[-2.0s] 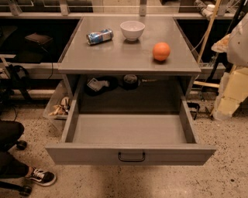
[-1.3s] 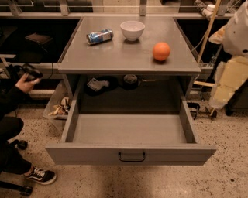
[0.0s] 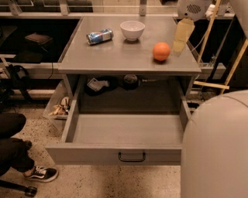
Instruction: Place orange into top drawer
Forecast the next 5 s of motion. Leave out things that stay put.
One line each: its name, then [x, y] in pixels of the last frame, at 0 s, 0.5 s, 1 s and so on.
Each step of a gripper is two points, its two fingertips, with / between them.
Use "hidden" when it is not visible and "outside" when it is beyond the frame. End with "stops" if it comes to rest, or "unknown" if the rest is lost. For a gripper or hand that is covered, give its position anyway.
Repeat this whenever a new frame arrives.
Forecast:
robot gripper: [176, 55]/[177, 23] [180, 55]/[181, 28] [177, 60]/[179, 34] [170, 67]/[172, 41] [164, 73]/[165, 49] [153, 65]/[155, 40] [143, 57]/[145, 32] [152, 53]/[157, 30] [162, 48]/[166, 27] [156, 57]/[159, 39] [154, 60]/[157, 43]

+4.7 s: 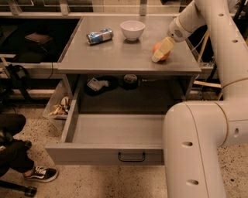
orange: [161, 51] [161, 51] [161, 51] [161, 51] [164, 49] [178, 38] [202, 16] [214, 3] [201, 29] [185, 52] [167, 74]
robot gripper: [154, 60]/[157, 43] [154, 60]/[157, 44] [154, 59]/[157, 45] [154, 59]/[157, 46] [158, 55]/[159, 43] [170, 45]/[172, 32] [193, 25]/[196, 12] [203, 14]/[207, 0] [190, 40]/[196, 21] [177, 61]/[181, 43] [160, 81]/[164, 65]

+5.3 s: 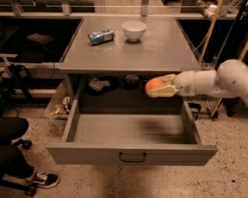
orange: [155, 88] [145, 105] [143, 116] [146, 121] [145, 123] [139, 125] stops
robot gripper: [148, 94]/[151, 80] [139, 110]/[141, 97] [136, 121]/[139, 109] [138, 128]/[140, 116] [138, 130]/[139, 118] [132, 131]/[134, 119] [131, 131]/[133, 119] [131, 133]/[133, 119] [130, 139]/[134, 119] [131, 137]/[135, 118] [133, 137]/[139, 117]

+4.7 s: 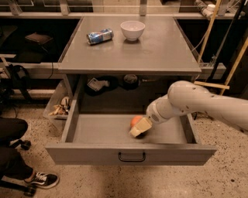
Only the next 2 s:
robot gripper: [131, 135]/[136, 118] [134, 137]/[141, 117] [144, 134]/[152, 112] [158, 128]/[166, 105] [172, 121]/[181, 98]

